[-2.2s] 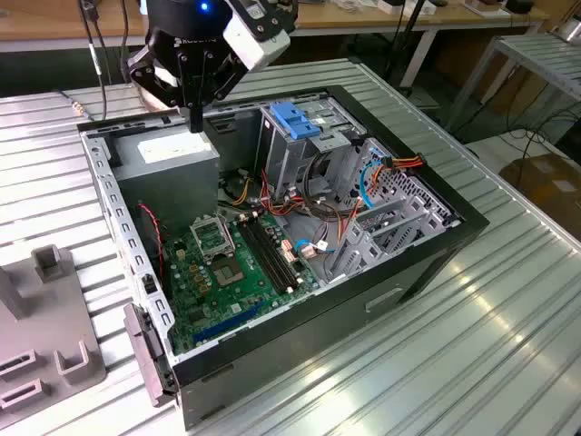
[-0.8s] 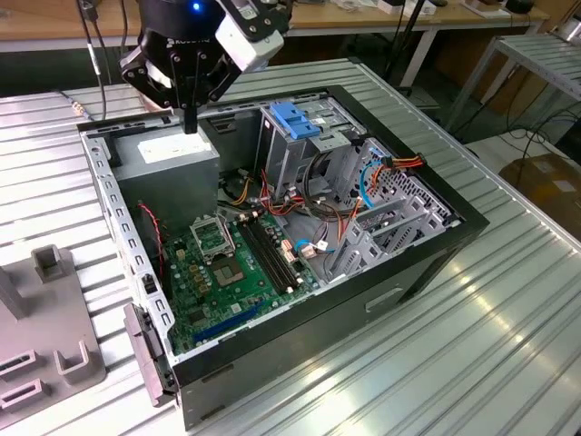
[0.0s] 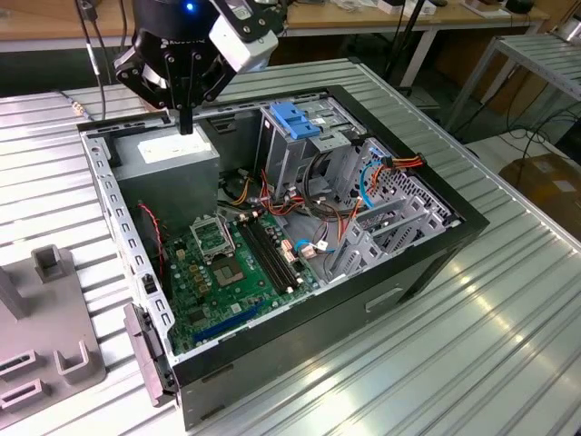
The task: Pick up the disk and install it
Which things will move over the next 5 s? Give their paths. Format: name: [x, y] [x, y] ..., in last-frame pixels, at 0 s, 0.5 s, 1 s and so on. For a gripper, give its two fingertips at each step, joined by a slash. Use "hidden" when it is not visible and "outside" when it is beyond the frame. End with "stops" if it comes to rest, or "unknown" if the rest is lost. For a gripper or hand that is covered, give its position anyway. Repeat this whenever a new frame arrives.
gripper: [186, 132]/[186, 132] [183, 133]/[183, 133] [181, 133]/[181, 133] [179, 134]/[179, 134] [176, 134]/[176, 135] [174, 135]/[174, 135] [172, 135]/[172, 135] [170, 136]/[169, 136] [166, 136]/[166, 137] [164, 137]/[163, 137] [161, 138]/[161, 138]

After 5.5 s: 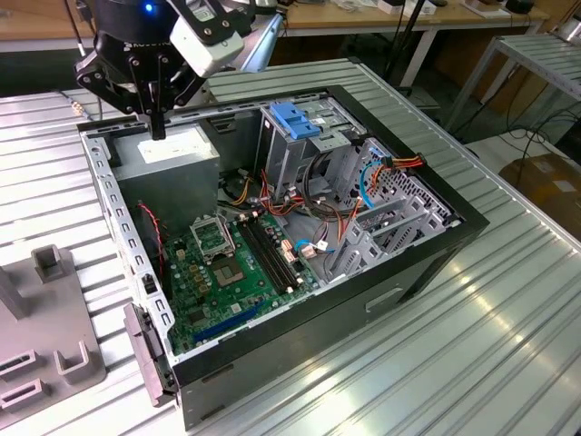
gripper: [158, 138]/[158, 138] [156, 139]/[156, 139] [153, 139]/[152, 140] [150, 140]/[149, 140] [147, 141]/[147, 141] [143, 141]/[143, 141] [140, 142]/[140, 142] [137, 143]/[137, 143] [133, 144]/[133, 144] [129, 144]/[129, 144] [126, 145]/[125, 145]

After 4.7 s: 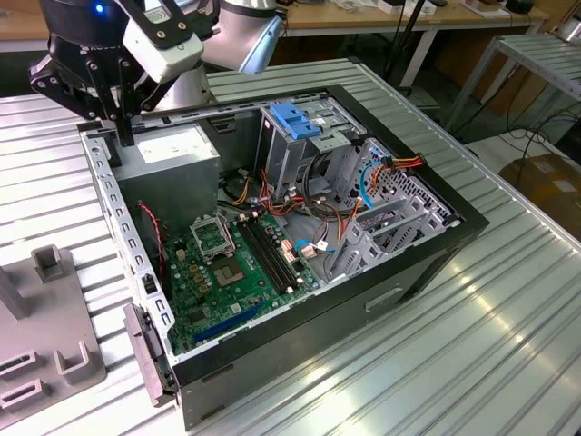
gripper: [128, 145]/[128, 145] [124, 146]/[123, 146] [119, 146]/[119, 147] [115, 147]/[115, 147] [112, 148]/[112, 148] [107, 149]/[107, 149] [103, 150]/[103, 150] [99, 151]/[99, 151] [96, 152]/[95, 152] [92, 152]/[92, 152] [87, 153]/[87, 153]

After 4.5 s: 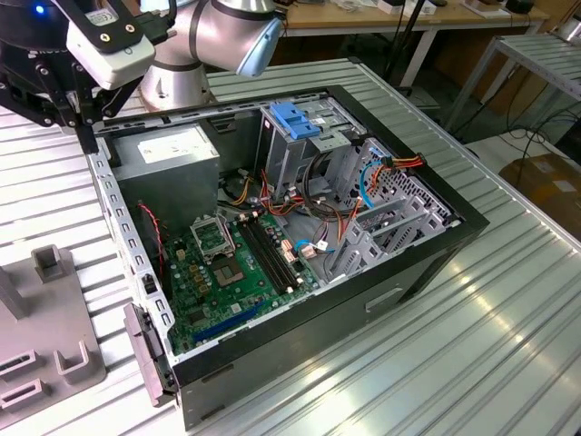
gripper: [92, 152]/[92, 152] [87, 153]/[87, 153] [84, 154]/[84, 154] [79, 155]/[79, 155] [73, 156]/[73, 156] [68, 157]/[68, 158] [64, 158]/[64, 158] [60, 159]/[59, 159] [55, 160]/[55, 160] [51, 161]/[51, 161] [46, 162]/[45, 162]

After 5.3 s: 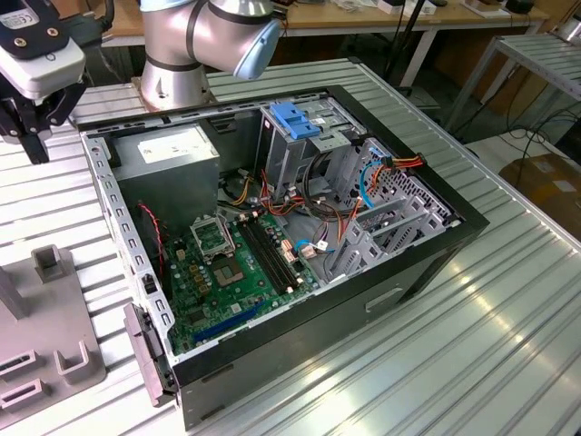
gripper: [43, 163]/[43, 163] [39, 164]/[39, 164] [34, 165]/[34, 165] [29, 166]/[28, 166] [24, 167]/[23, 167] [18, 168]/[18, 168] [13, 169]/[13, 169] [7, 170]/[7, 170] outside outside outside

